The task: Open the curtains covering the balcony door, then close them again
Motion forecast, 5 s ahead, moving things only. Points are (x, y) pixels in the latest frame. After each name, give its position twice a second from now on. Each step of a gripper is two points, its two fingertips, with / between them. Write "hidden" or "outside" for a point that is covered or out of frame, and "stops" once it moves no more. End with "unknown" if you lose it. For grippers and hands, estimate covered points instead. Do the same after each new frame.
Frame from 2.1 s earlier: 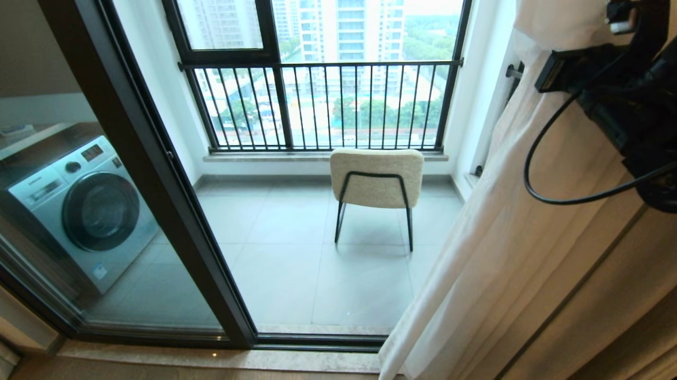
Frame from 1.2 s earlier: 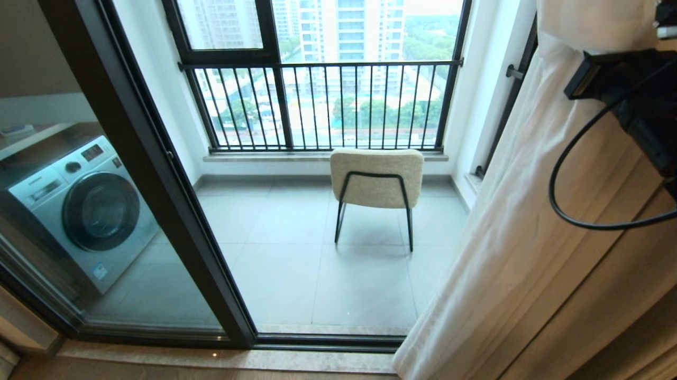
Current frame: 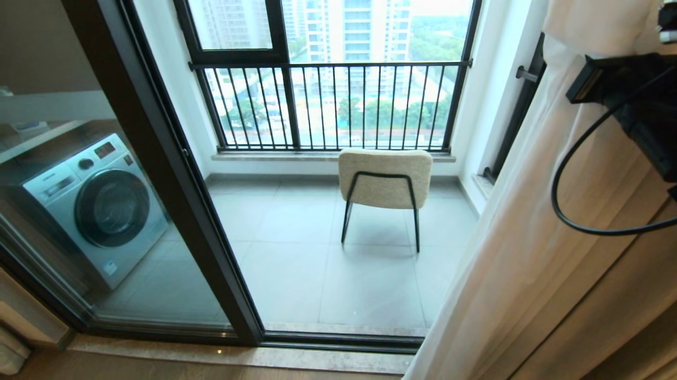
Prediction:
white sheer curtain: (534, 216) (544, 213) (548, 212) (550, 213) (552, 213) (565, 216) (570, 219) (579, 222) (586, 227) (587, 226) (579, 226)
robot's right gripper: (590, 35)/(592, 34) (591, 34)/(593, 34) (592, 33)/(594, 33) (592, 34)/(594, 34) (594, 33)/(597, 33) (594, 35)/(596, 35) (595, 35)/(597, 35) (599, 34)/(602, 34) (605, 31)/(608, 31) (606, 29)/(608, 29) (610, 9)/(613, 9)

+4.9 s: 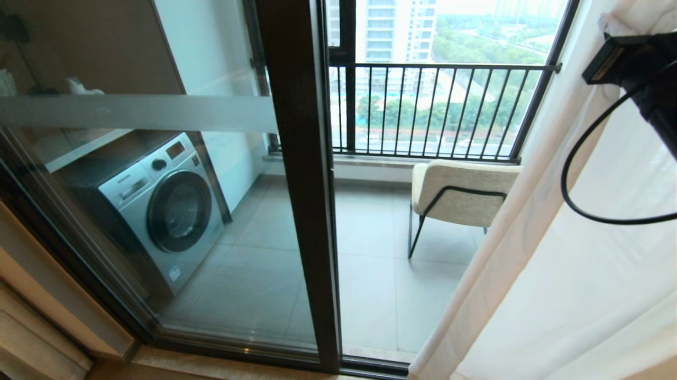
white sheer curtain: (580, 226) (578, 226) (579, 226) (579, 226) (577, 223) (575, 219) (569, 214) (563, 209) (550, 203) (527, 198) (505, 192)
robot's right gripper: (610, 10)/(613, 10) (609, 9)/(612, 9) (609, 9)/(611, 9) (607, 10)/(610, 10) (607, 10)/(610, 10) outside outside outside outside outside outside

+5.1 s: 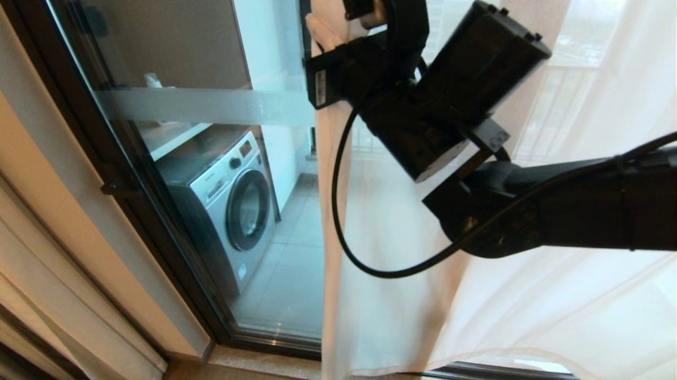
white sheer curtain: (499, 190) (481, 186) (480, 187) (508, 195) (542, 201) (549, 195) (563, 201) (563, 202) (555, 199) (544, 200) (540, 201)
robot's right gripper: (316, 4)/(319, 4) (262, 60)/(265, 59) (264, 74)/(266, 73) (348, 56)/(350, 56) (426, 74)/(428, 73) (428, 83)/(446, 80) (438, 86)/(482, 76) (503, 122)/(569, 102) (598, 257)/(657, 226) (668, 312)/(670, 311) outside

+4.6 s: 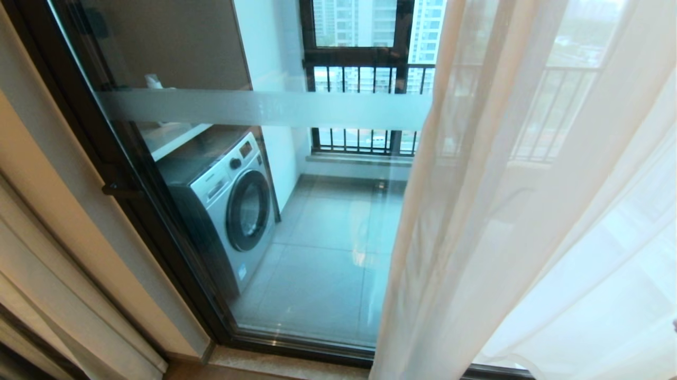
white sheer curtain: (542, 201) (540, 201) (546, 199) (551, 200) (552, 201) (552, 201) (551, 201) (551, 201) (555, 202) (573, 210) (597, 240)

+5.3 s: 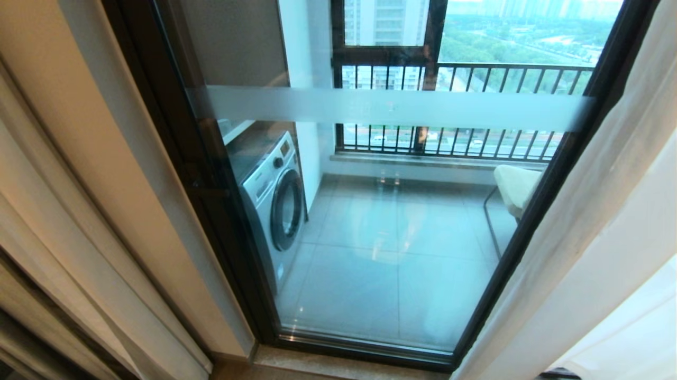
white sheer curtain: (605, 262) (615, 288) (622, 306) (622, 306) (622, 306) (622, 306) (621, 306) (599, 223) (584, 184) (586, 187) (590, 194)

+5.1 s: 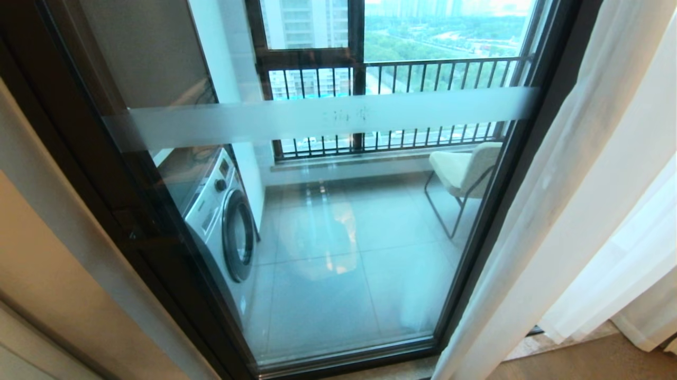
white sheer curtain: (590, 195) (599, 225) (616, 289) (629, 313) stops

